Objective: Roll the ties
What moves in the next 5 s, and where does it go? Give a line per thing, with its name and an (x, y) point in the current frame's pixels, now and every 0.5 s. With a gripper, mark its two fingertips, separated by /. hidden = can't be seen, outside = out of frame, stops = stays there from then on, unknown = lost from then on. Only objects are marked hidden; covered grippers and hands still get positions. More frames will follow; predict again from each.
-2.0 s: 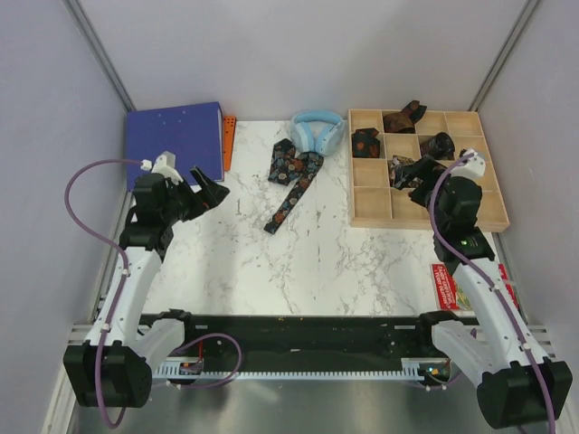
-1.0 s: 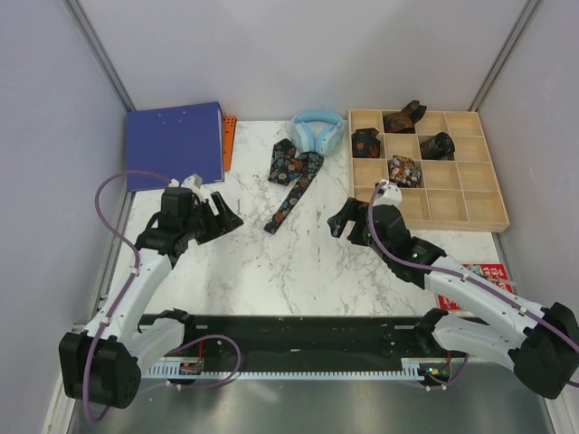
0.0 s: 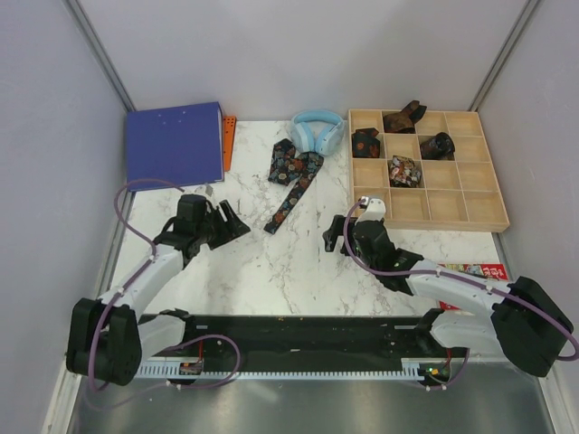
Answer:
dark floral tie: (293, 179) (293, 179) (293, 179) (293, 179) (294, 181) (293, 185) (289, 197) (286, 204) stops
robot's left gripper: (232, 237)/(249, 229) (255, 238)/(268, 230) (262, 232)/(272, 225) (266, 228)/(272, 223) (271, 231)/(272, 231) (271, 241)/(273, 240) (254, 270)/(256, 269) (250, 282)/(251, 282) (250, 291)/(252, 290) stops
robot's right gripper: (324, 234)/(351, 235) (323, 234)/(349, 234) (322, 236)/(348, 235) (321, 236)/(347, 235) (321, 235)/(347, 234) (317, 236)/(342, 237) (286, 250)/(304, 259) (260, 250)/(274, 259) (261, 252)/(272, 258) (283, 255)/(290, 256) (266, 264)/(266, 264)

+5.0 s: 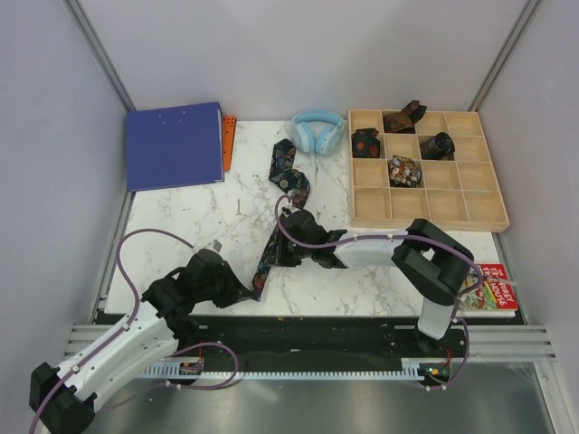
robot's left gripper: (250, 295)/(251, 294) (250, 295)/(251, 294) (254, 284)/(255, 284) (254, 280)/(255, 280) (257, 275)/(257, 275) (259, 272)/(259, 272) (261, 270)/(261, 270) (261, 270)/(261, 270) (260, 270)/(260, 270) (250, 272)/(267, 264) (244, 277)/(259, 269)
robot's right gripper: (266, 264)/(266, 264) (260, 274)/(260, 274) (257, 290)/(257, 290) (259, 295)/(259, 295) (265, 291)/(265, 291) (276, 282)/(277, 282) (265, 283)/(266, 283) (262, 282)/(262, 282) (259, 280)/(259, 280) (264, 281)/(264, 281) (264, 281)/(264, 281)

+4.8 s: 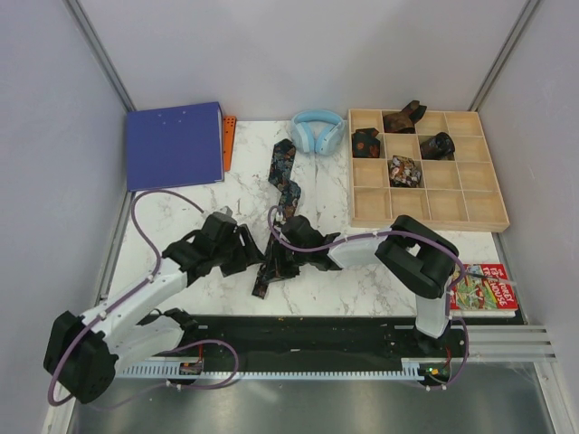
dark floral tie: (281, 211) (281, 211) (281, 211) (281, 211) (281, 211) (277, 212) (273, 212) (271, 211) stops
robot's left gripper: (246, 267)/(264, 259) (243, 298)/(256, 289) (251, 299)/(260, 290) (253, 296)/(260, 289) (256, 291)/(256, 291) (250, 289)/(250, 289) (239, 290)/(239, 290) (236, 285)/(236, 285) (241, 275)/(241, 275) (242, 265)/(242, 265) (233, 257)/(256, 242)
robot's right gripper: (264, 281)/(264, 281) (264, 281)/(264, 281) (264, 281)/(264, 281) (263, 281)/(263, 281) (263, 280)/(263, 280) (252, 265)/(252, 265) (246, 284)/(246, 284) (243, 289)/(243, 289) (254, 283)/(254, 283) (268, 281)/(268, 281) (268, 281)/(269, 281)

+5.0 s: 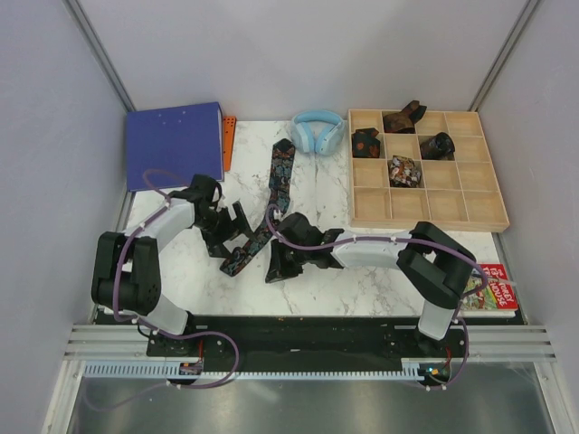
robot's left gripper: (234, 256)/(256, 240) (231, 242)/(254, 227) (211, 258)/(231, 240) (213, 272)/(227, 253) (214, 274)/(227, 256) (220, 275)/(231, 259) (228, 273)/(239, 259) (227, 270)/(237, 257) (235, 265)/(238, 262) (232, 264)/(235, 261) (228, 278)/(231, 275)
robot's right gripper: (267, 280)/(268, 280) (246, 255)/(246, 255) (239, 250)/(239, 250) (236, 253)/(236, 253) (242, 251)/(242, 251) (247, 253)/(247, 253) (247, 254)/(247, 254) (247, 254)/(247, 254) (247, 255)/(247, 255) (246, 256)/(246, 256) (237, 271)/(237, 271)

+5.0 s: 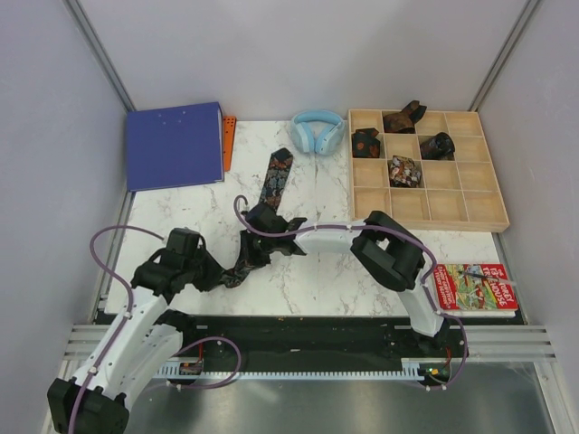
robot's left gripper: (228, 278)/(231, 275) (225, 282)/(228, 280) (224, 283)/(227, 280) (222, 278)/(226, 276) (224, 273)/(228, 272) (228, 267)/(231, 265) (223, 264)/(239, 256) (220, 249)/(244, 237) (202, 266)/(220, 250) (202, 273)/(216, 258) (203, 273)/(216, 258)
robot's right gripper: (237, 271)/(237, 271) (240, 257)/(240, 257) (233, 277)/(233, 277) (227, 280)/(227, 280) (228, 276)/(228, 276) (239, 266)/(245, 266) (257, 256)/(264, 256) (257, 254)/(265, 255) (246, 243)/(251, 243) (233, 248)/(235, 248) (223, 252)/(224, 252)

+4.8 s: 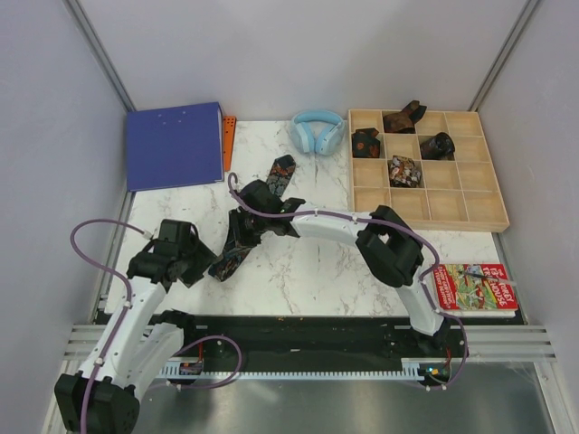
robot's left gripper: (202, 274)/(216, 259) (203, 273)/(217, 258) (207, 278)/(221, 263) (211, 283)/(225, 269) (218, 280)/(229, 268) (223, 278)/(233, 268) (229, 269)/(231, 267) (227, 271)/(229, 269) (222, 278)/(223, 276) stops
robot's right gripper: (225, 252)/(226, 252) (225, 255)/(226, 256) (232, 257)/(233, 257) (238, 258)/(238, 258) (238, 258)/(238, 258) (239, 258)/(239, 258) (240, 257)/(240, 257) (243, 255)/(243, 255) (237, 261)/(238, 261) (233, 260)/(234, 260) (240, 262)/(240, 262)

